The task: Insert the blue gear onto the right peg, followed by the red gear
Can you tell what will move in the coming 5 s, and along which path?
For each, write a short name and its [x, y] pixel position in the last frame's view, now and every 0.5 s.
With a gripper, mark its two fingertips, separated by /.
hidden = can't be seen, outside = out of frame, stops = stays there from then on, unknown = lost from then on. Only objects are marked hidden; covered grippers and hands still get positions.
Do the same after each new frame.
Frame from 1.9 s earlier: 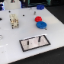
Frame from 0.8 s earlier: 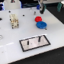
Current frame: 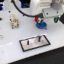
blue gear: [42, 25] [42, 25] [42, 25] [43, 25] [44, 25] [45, 24] [47, 22] [47, 23] [44, 28] [42, 34] [42, 36]
gripper: [35, 29]/[51, 25] [32, 33]/[47, 29] [32, 32]/[47, 28] [31, 31]/[46, 27] [34, 30]/[44, 28] [35, 28]/[45, 25] [36, 26]/[47, 23] [33, 29]/[46, 26] [29, 37]/[43, 34] [27, 45]/[41, 41] [27, 47]/[41, 43]

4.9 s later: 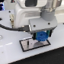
blue gear: [42, 36] [42, 36] [41, 36] [41, 36] [41, 36] [41, 35] [41, 35] [40, 36] [40, 36] stops
gripper: [27, 47]/[41, 43] [27, 46]/[41, 43] [26, 46]/[41, 42] [26, 47]/[40, 43] [26, 45]/[40, 42] [26, 46]/[40, 42] [25, 45]/[40, 41] [25, 47]/[39, 43] [25, 46]/[40, 42] [25, 47]/[39, 43] [25, 47]/[40, 43]

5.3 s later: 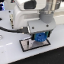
blue gear: [41, 37] [40, 40] [40, 41] [39, 41] stops
gripper: [26, 48]/[40, 44] [26, 52]/[39, 48] [26, 52]/[39, 48] [23, 45]/[44, 40] [23, 34]/[43, 29] [22, 25]/[39, 21] [24, 21]/[39, 17] [26, 22]/[40, 19] [26, 25]/[40, 21] [26, 25]/[40, 22] [29, 24]/[38, 22]

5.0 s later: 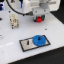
red gear: [39, 19] [41, 16] [43, 12] [46, 12] [49, 15] [50, 20] [49, 28] [47, 31] [45, 34] [43, 36] [42, 37]
gripper: [29, 24]/[38, 22] [32, 19]/[39, 18] [32, 16]/[39, 14] [34, 16]/[43, 14] [37, 20]/[46, 17] [37, 28]/[48, 25] [35, 38]/[46, 35] [33, 44]/[43, 41] [32, 46]/[41, 43] [30, 45]/[40, 42] [28, 46]/[38, 43]

